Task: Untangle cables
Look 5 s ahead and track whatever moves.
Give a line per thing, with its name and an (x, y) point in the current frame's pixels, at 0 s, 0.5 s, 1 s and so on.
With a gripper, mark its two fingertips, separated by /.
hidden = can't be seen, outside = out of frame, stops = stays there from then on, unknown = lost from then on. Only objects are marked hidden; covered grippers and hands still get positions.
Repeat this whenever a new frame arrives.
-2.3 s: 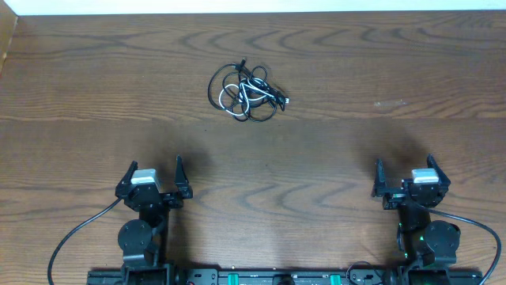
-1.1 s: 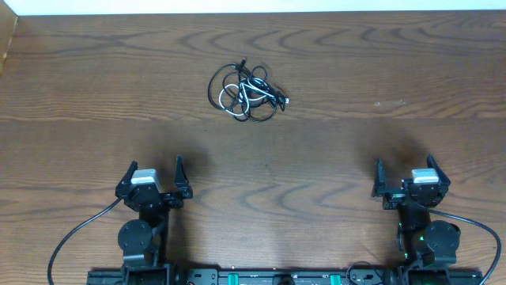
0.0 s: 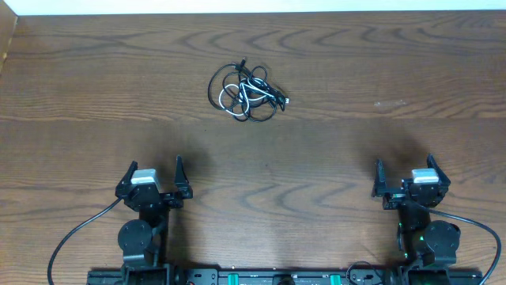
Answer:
robot's left gripper: (140, 162)/(182, 160) (140, 162)/(182, 160) (140, 162)/(182, 160) (119, 151)/(167, 148) (112, 152)/(163, 150) (90, 142)/(149, 140) (63, 69)/(130, 66) outside outside (151, 14)/(201, 18) (157, 37)/(204, 40)

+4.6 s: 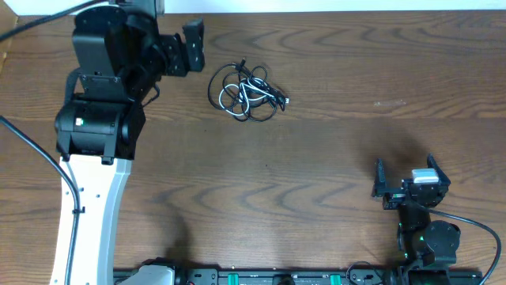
black cable: (247, 92) (247, 92) (247, 92) (247, 92) (247, 92) (247, 92) (242, 97) (238, 103) (254, 116) (265, 128) (268, 131)
white cable: (246, 96) (246, 96) (246, 96) (246, 96) (246, 96) (246, 96) (242, 101) (240, 108) (257, 120) (268, 131) (271, 134)
robot's left gripper: (154, 24)/(203, 28) (160, 42)/(206, 44) (176, 59)/(216, 59) (188, 83)/(223, 77) (198, 89)/(230, 82) (203, 89)/(232, 83) (218, 93)/(219, 93) (216, 114)/(217, 113) (236, 132)/(237, 131) (244, 141)/(245, 140) (242, 145)/(247, 143)

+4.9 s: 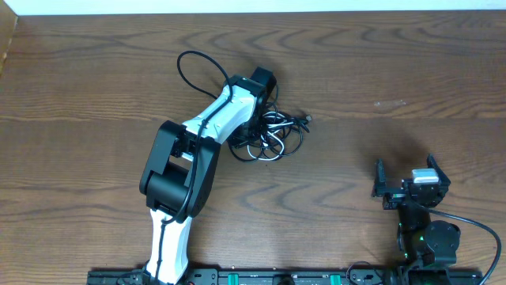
robot's left gripper: (243, 145)/(247, 143) (230, 149)/(252, 142) (226, 144)/(254, 140) (218, 120)/(253, 114) (216, 117)/(251, 114) (220, 121)/(252, 125) (225, 120)/(256, 124) (232, 125)/(247, 127) (233, 119)/(251, 121) (234, 119)/(252, 121) (240, 126)/(242, 126)

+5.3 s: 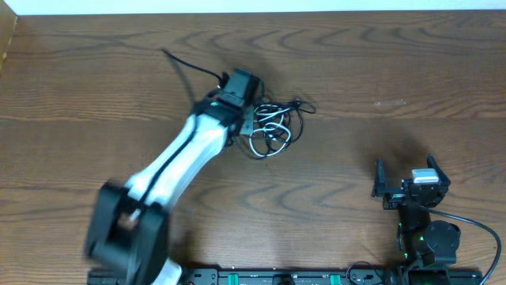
black cable: (273, 124) (268, 121) (264, 118) (264, 118) (263, 119) (247, 126) (227, 135) (242, 138) (264, 134) (272, 140) (279, 147)
white cable: (270, 130) (265, 125) (261, 122) (261, 122) (261, 122) (247, 131) (229, 143) (247, 142) (270, 139) (278, 150) (286, 157)
robot's left gripper: (234, 116)/(235, 116) (213, 107)/(215, 107) (199, 125)/(235, 120) (221, 122)/(248, 115) (229, 124)/(245, 115) (240, 123)/(241, 122) (233, 109)/(234, 109) (244, 109)/(246, 108) (272, 101)/(274, 101) (295, 118)/(296, 118) (304, 122)/(305, 123)
robot's right gripper: (378, 160)/(425, 156) (378, 160)/(425, 156) (378, 160)/(425, 156) (378, 160)/(425, 156) (378, 160)/(425, 156) (379, 158)/(422, 158) (360, 164)/(375, 164) (351, 172)/(367, 164) (342, 156)/(353, 148) (305, 172)/(314, 157) (296, 168)/(307, 156)

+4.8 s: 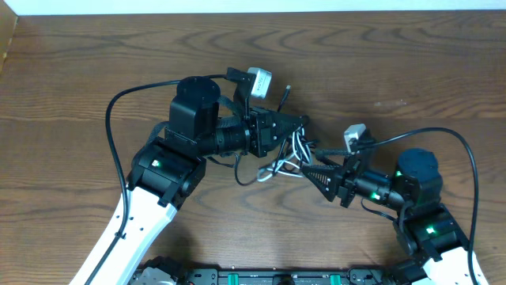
black cable: (281, 146) (280, 149) (285, 158) (239, 164) (239, 162) (269, 157) (287, 152) (284, 162) (274, 165) (274, 160) (299, 171)
white cable: (289, 157) (286, 157) (298, 159) (242, 172) (248, 167) (279, 159) (298, 151) (290, 162) (277, 167) (281, 164) (293, 171)
robot's left gripper: (302, 121)/(303, 122) (305, 124)/(306, 124) (285, 145)/(286, 145) (246, 147)/(248, 146) (250, 124)/(252, 124) (289, 109)/(290, 109) (301, 115)/(302, 115) (310, 121)/(311, 122) (311, 121)/(312, 121) (300, 129)/(315, 137) (257, 139)/(291, 141)
robot's right gripper: (302, 169)/(314, 155) (296, 161)/(297, 160) (326, 145)/(326, 145) (373, 136)/(373, 136) (347, 157)/(376, 154) (329, 171)/(359, 161) (326, 158)/(341, 176) (309, 138)/(316, 163) (286, 161)/(286, 161) (292, 141)/(292, 141) (312, 136)/(312, 136)

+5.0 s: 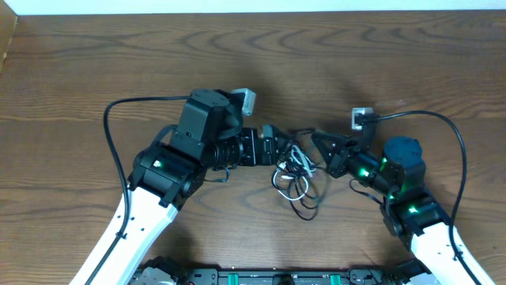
black cable: (301, 172) (329, 182) (325, 179) (321, 176) (306, 166) (293, 152) (280, 138) (260, 144) (240, 152) (224, 140) (191, 122)
white cable: (293, 171) (315, 174) (313, 171) (311, 169) (300, 160) (280, 144) (263, 133) (244, 142) (230, 148) (219, 133) (182, 109)
robot's left gripper: (254, 139)/(289, 141) (245, 155)/(280, 147) (278, 170)/(312, 165) (297, 170)/(298, 170) (285, 164)/(286, 164) (253, 143)/(255, 143) (237, 138)/(238, 138) (212, 146)/(215, 145) (212, 129)/(214, 128) (208, 114)/(209, 114) (173, 93)/(175, 92)
robot's right gripper: (313, 137)/(313, 137) (316, 144)/(316, 144) (324, 159)/(336, 162) (329, 165)/(353, 173) (341, 165)/(341, 165) (385, 154)/(385, 154) (403, 150)/(403, 150) (405, 140)/(405, 140) (424, 107)/(438, 127) (413, 135)/(431, 165) (406, 149)/(425, 180)

